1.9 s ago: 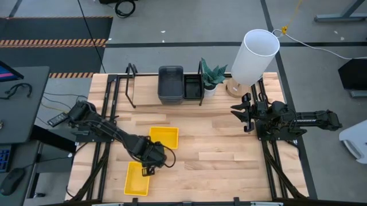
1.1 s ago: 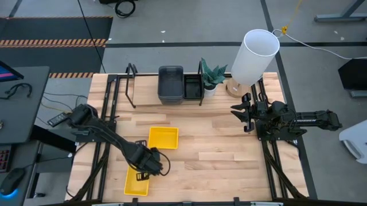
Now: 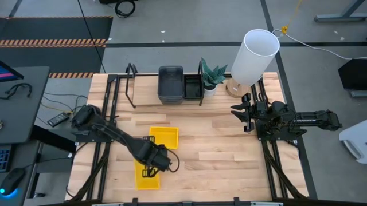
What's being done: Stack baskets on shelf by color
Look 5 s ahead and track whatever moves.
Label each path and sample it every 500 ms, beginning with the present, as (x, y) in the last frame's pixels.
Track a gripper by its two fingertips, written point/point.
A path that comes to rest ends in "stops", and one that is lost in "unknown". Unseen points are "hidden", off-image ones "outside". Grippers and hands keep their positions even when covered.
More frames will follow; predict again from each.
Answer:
yellow basket: (147, 173) (156, 158) (160, 132) (162, 127) (163, 132) (162, 139) (160, 143) stops
yellow basket: (163, 138) (163, 138) (163, 138) (163, 138) (163, 138) (162, 142) stops
robot's left gripper: (151, 158)/(151, 158) (158, 141)/(158, 142) (165, 119)/(165, 119) (171, 125)/(171, 126) (174, 136)/(173, 136) (174, 144)/(173, 144) (173, 147)/(169, 149) (171, 149)/(168, 151) (170, 150)/(170, 153) (175, 144)/(178, 151) (172, 148)/(174, 153)

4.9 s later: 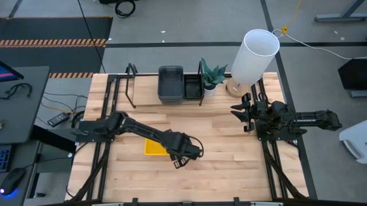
yellow basket: (159, 144) (165, 138) (167, 137) (169, 137) (170, 136) (170, 135) (167, 133) (156, 128) (147, 121) (145, 112) (146, 102)
yellow basket: (159, 145) (165, 138) (167, 138) (169, 137) (170, 137) (170, 136) (167, 134) (156, 129) (147, 121) (145, 112) (146, 103)
robot's left gripper: (172, 148)/(174, 153) (167, 151)/(169, 156) (162, 150)/(163, 154) (169, 146)/(170, 154) (171, 145)/(172, 152) (171, 149)/(172, 149) (165, 150)/(165, 150) (158, 143)/(158, 143) (145, 135)/(145, 135) (146, 124)/(146, 125) (145, 115)/(145, 115)

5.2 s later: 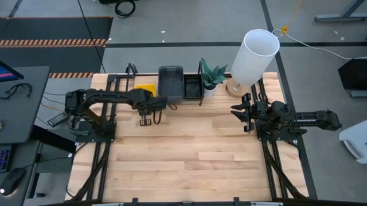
robot's left gripper: (146, 110)/(146, 111) (146, 102)/(147, 104) (146, 100)/(147, 107) (147, 93)/(149, 101) (148, 93)/(149, 99) (139, 103)/(139, 107) (130, 101)/(130, 102) (133, 108)/(133, 109) (140, 114)/(140, 114) (145, 121)/(145, 121) (145, 119)/(145, 120)

